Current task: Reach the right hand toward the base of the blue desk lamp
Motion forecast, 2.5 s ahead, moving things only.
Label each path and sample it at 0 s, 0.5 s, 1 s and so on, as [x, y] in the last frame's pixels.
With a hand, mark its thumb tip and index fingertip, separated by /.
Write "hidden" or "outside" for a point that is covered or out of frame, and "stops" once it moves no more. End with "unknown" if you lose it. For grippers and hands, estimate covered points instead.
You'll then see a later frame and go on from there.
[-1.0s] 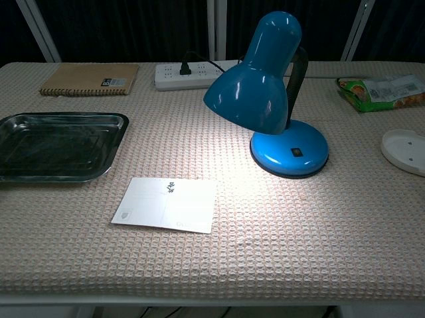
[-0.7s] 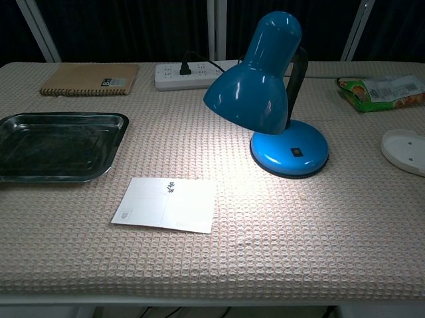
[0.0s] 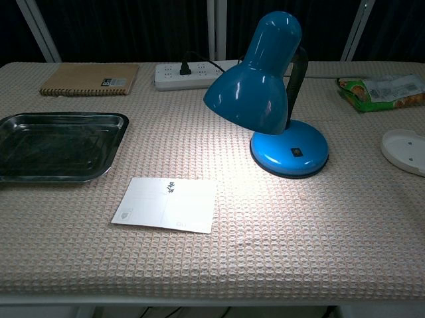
robot hand: outside outside [380, 181]/[332, 147] [350, 177]/[307, 147] [335, 178]/[294, 151] [332, 180]/[292, 151]

